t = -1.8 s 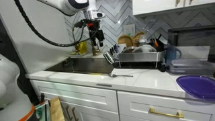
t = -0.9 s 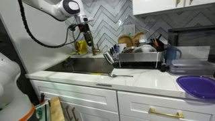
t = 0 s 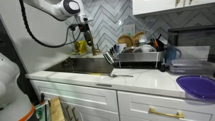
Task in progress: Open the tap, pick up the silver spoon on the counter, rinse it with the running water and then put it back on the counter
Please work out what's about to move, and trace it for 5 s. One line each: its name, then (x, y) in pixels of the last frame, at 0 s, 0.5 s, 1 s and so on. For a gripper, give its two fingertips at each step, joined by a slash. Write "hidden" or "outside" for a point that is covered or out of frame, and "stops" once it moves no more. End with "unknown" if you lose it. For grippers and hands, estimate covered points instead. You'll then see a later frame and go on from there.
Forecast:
gripper: (91, 46)/(89, 45) (94, 45)/(94, 42) (104, 42)/(103, 38) (104, 41)/(103, 38) (105, 40)/(102, 38) (105, 40)/(102, 37) (105, 40)/(102, 37) (105, 40)/(102, 37) (111, 39)/(104, 38) (112, 38)/(105, 38) (109, 37)/(102, 36)

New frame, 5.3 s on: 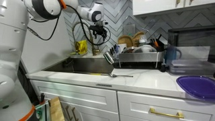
gripper: (104, 41)/(97, 39) (103, 44)/(96, 42) (103, 45)/(96, 43) (104, 45)/(96, 44) stops

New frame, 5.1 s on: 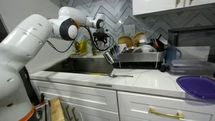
gripper: (104, 46)/(97, 45) (105, 46)/(98, 45) (105, 46)/(98, 46) (105, 46)/(98, 46) (105, 46)/(98, 46) (105, 46)/(98, 45) (102, 43)/(95, 42) (96, 42)/(89, 40) (89, 41)/(81, 39) (88, 42)/(81, 41) (90, 42)/(83, 41)

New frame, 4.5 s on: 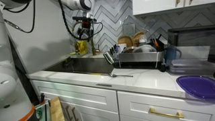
gripper: (88, 42)/(81, 41) (90, 42)/(83, 41) (90, 44)/(85, 43) (90, 45)/(85, 44) (91, 50)/(90, 48) (92, 50)/(91, 49) (109, 60)/(110, 57) (116, 68)/(117, 63) (117, 73)/(119, 66) (119, 77)/(121, 70) (121, 78)/(123, 70)

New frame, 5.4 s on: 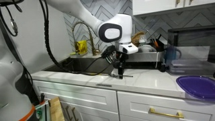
silver spoon: (120, 76) (120, 76) (110, 68) (100, 60) (91, 53) (89, 49) (87, 52) (89, 55) (90, 56) stops
gripper: (121, 78)/(122, 73) (122, 77)/(122, 76) (121, 75)/(121, 75) (104, 68)/(105, 67) (92, 53)/(92, 53) (90, 51)/(91, 50) (88, 53)/(88, 53) (91, 57)/(91, 57) (92, 57)/(92, 57) (93, 57)/(93, 56) (91, 58)/(91, 58)

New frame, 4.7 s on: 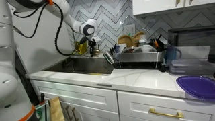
silver spoon: (90, 56) (89, 58) (89, 57) (87, 58) (85, 58) (86, 58) (85, 58) (86, 59) (86, 58) (87, 56) (91, 53)
gripper: (92, 57)/(92, 57) (91, 59)/(91, 58) (91, 58)/(91, 58) (88, 59)/(88, 59) (86, 59)/(86, 59) (87, 59)/(87, 59) (87, 59)/(87, 59) (87, 60)/(87, 59) (87, 60)/(87, 60) (88, 57)/(89, 57) (92, 52)/(93, 52)

